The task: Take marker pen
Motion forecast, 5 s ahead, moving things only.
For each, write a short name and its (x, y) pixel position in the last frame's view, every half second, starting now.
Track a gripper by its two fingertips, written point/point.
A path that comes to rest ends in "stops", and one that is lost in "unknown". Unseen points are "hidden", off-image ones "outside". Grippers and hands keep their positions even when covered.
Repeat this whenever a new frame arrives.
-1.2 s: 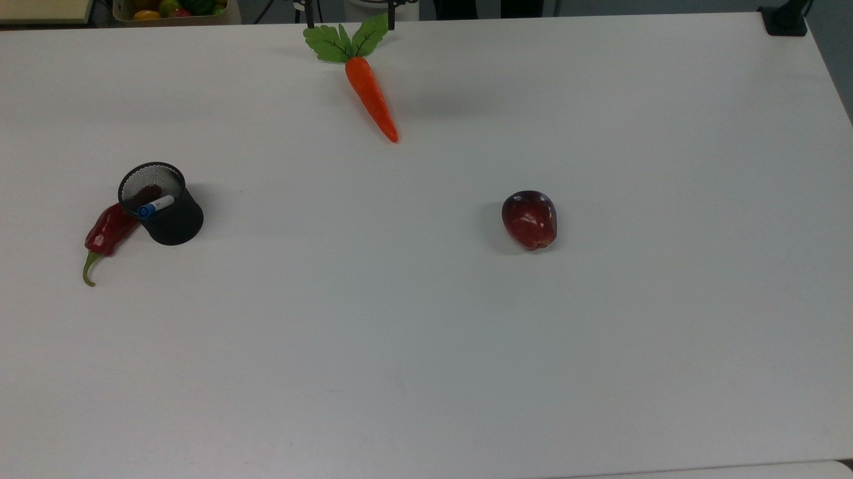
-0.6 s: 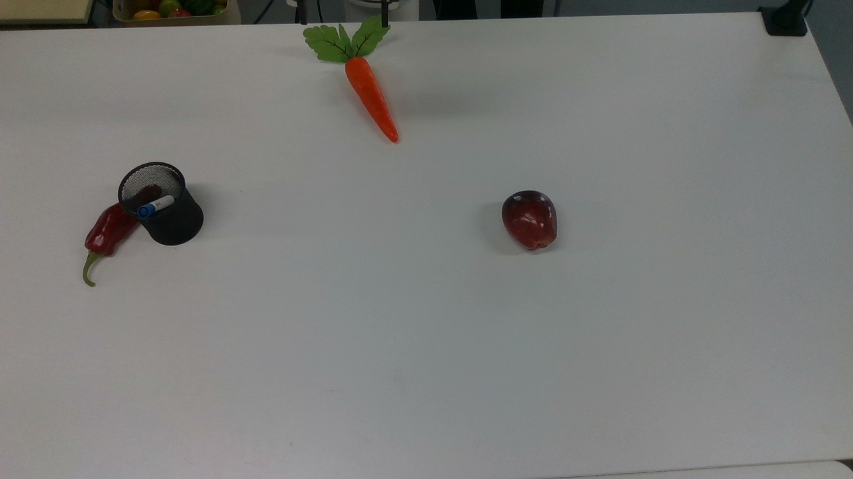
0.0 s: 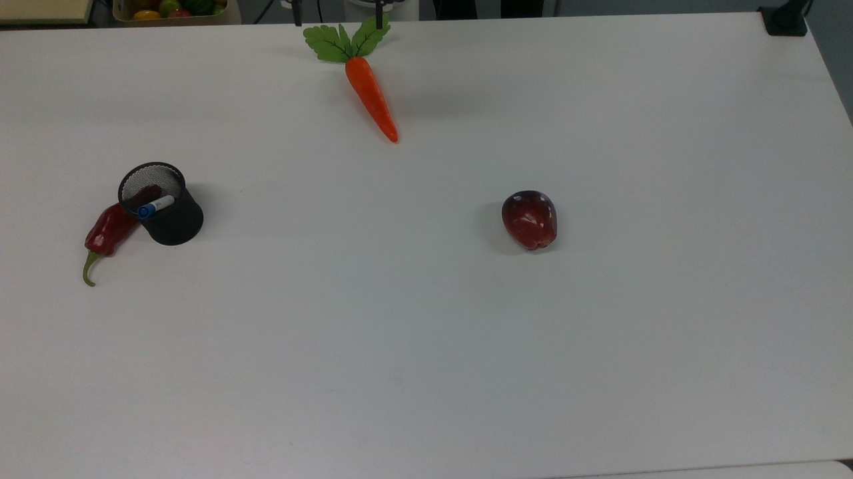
white marker pen with blue cap: (159, 205) (159, 205) (159, 205) (159, 205) (159, 205) (159, 205) (158, 205) (154, 204) (141, 196) (133, 175) (204, 167)
gripper: (303, 22)/(376, 24) (257, 46)/(330, 50) (184, 84)/(257, 89) (127, 140)/(197, 148) (113, 190)/(164, 197) (127, 214)/(168, 218) (136, 218)/(158, 220) (137, 219)/(149, 220) (117, 206)/(130, 208) (82, 167)/(97, 169) (171, 178)/(185, 180)

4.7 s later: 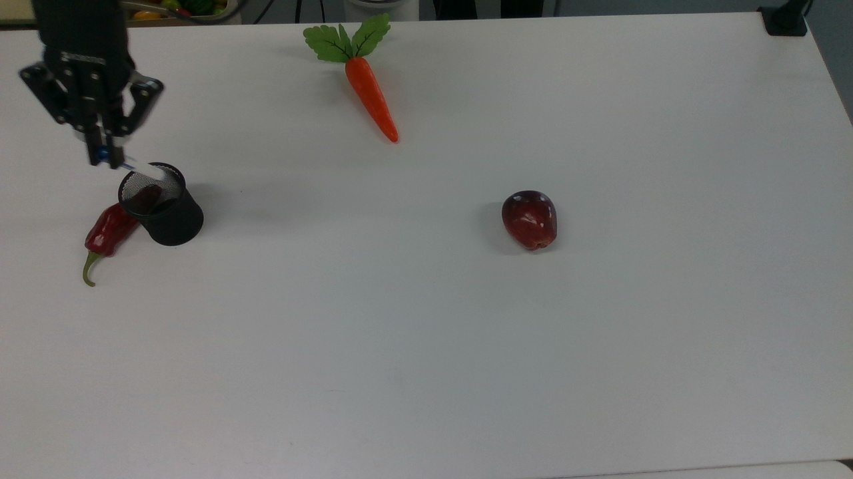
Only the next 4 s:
white marker pen with blue cap: (132, 164) (270, 170) (348, 160) (373, 171) (381, 182) (407, 201) (441, 203) (458, 203) (441, 202)
gripper: (94, 161)/(109, 163) (253, 183)/(267, 184) (346, 177)/(358, 177) (372, 195)/(384, 195) (382, 204)/(395, 203) (353, 201)/(412, 198) (335, 148)/(403, 145) (300, 52)/(373, 53) (279, 24)/(355, 29)

